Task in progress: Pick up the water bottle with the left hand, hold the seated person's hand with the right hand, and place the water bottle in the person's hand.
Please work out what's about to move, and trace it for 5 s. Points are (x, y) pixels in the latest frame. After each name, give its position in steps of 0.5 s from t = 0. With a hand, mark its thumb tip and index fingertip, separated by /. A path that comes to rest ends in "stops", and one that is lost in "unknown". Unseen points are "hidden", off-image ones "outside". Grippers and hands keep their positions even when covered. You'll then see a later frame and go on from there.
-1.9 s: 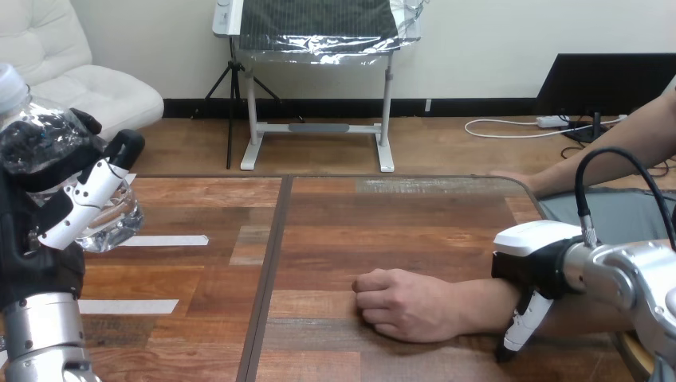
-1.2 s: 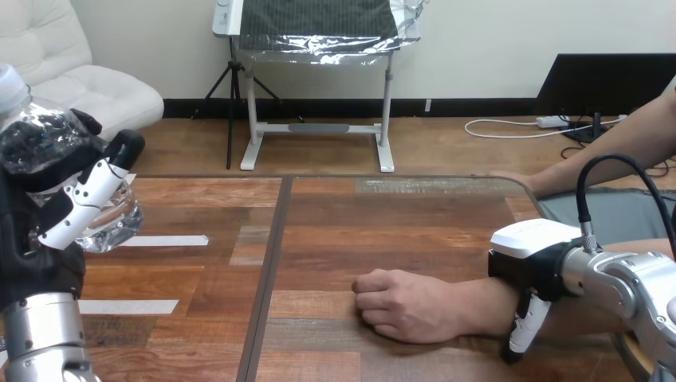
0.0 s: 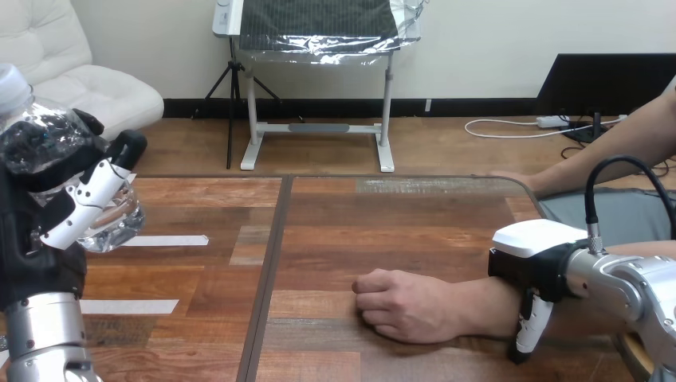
clear plastic water bottle: (66, 166) (67, 167) (70, 167) (74, 166) (77, 167) stops
left robot hand: (136, 138)/(97, 128) (137, 138)/(98, 128) (140, 139)/(101, 128) (147, 141)/(106, 128) (151, 143)/(110, 129) (154, 144)/(113, 130) stops

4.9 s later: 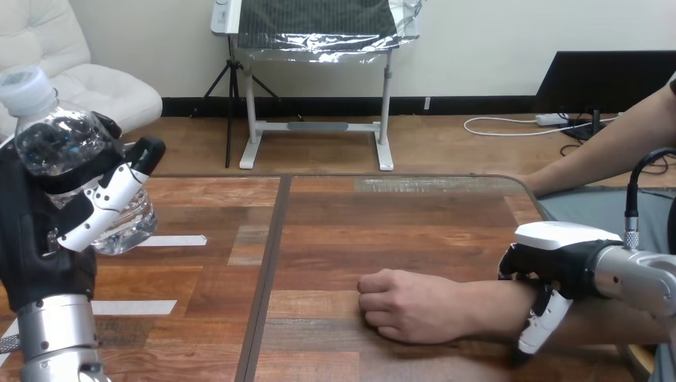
right robot hand: (517, 362)/(502, 284) (490, 352)/(480, 275) (487, 352)/(475, 271) (483, 352)/(470, 267) (481, 352)/(466, 264) (485, 354)/(467, 266) (488, 355)/(470, 268) (489, 354)/(473, 271) (491, 357)/(476, 276) (492, 358)/(479, 280) (492, 356)/(481, 283)

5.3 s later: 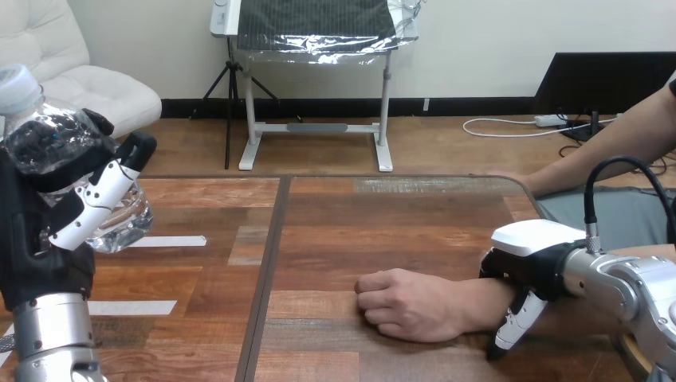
robot's right hand: (500, 310) (499, 312) (505, 320) (506, 323) (510, 322) (512, 320) (514, 319) (518, 316) (519, 309) stops

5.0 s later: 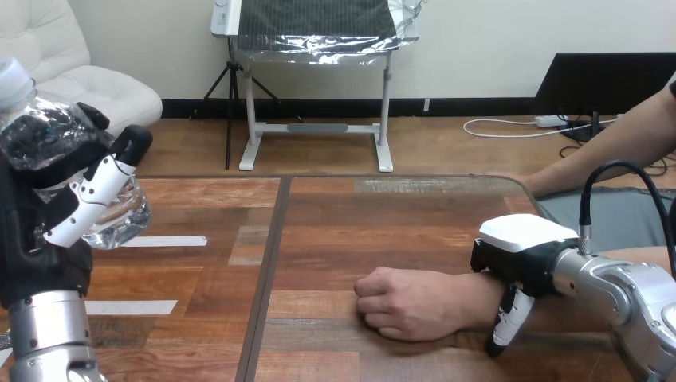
right robot hand: (492, 351)/(476, 281) (490, 350)/(475, 280) (489, 349)/(474, 279) (487, 347)/(473, 278) (486, 347)/(473, 278) (484, 347)/(473, 278) (476, 348)/(471, 280) stops

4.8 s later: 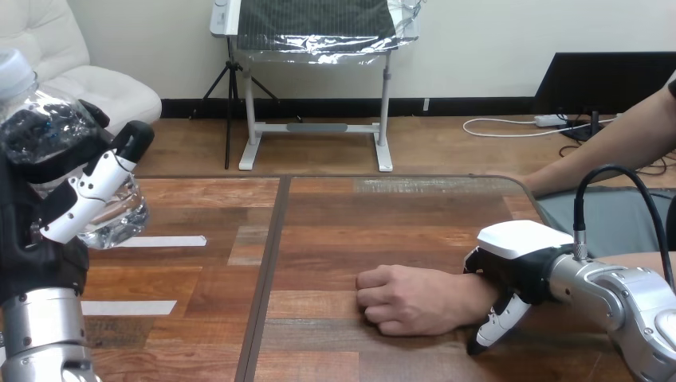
human hand on the right: (471, 175)/(482, 187) (469, 169)/(474, 174) (459, 196)/(467, 218) (450, 223)/(460, 262) (440, 233)/(453, 280) (430, 232)/(445, 280) (444, 241)/(462, 286) (429, 234)/(438, 280) (444, 237)/(459, 282) (434, 241)/(445, 284) (436, 227)/(447, 266)

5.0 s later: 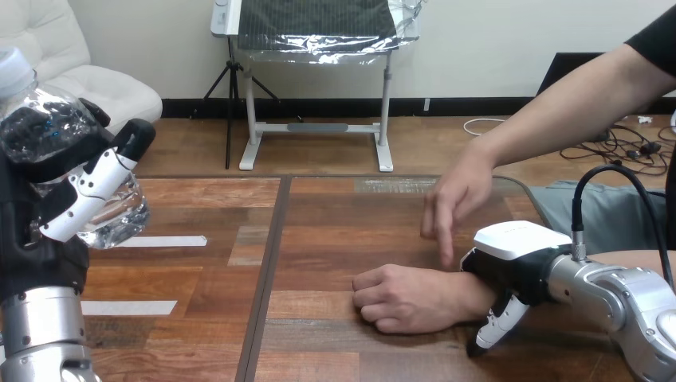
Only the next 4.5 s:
right robot hand: (473, 352)/(465, 274) (478, 352)/(467, 275) (479, 352)/(468, 275) (478, 352)/(468, 275) (478, 352)/(468, 275) (478, 352)/(468, 275) (479, 353)/(468, 276) (482, 354)/(470, 277) (487, 354)/(473, 280) (492, 355)/(477, 283)
human hand on the right: (436, 227)/(447, 266) (429, 207)/(437, 237) (434, 174)/(432, 188) (444, 149)/(436, 150) (467, 169)/(474, 174) (471, 174)/(479, 181) (472, 175)/(482, 185) stops

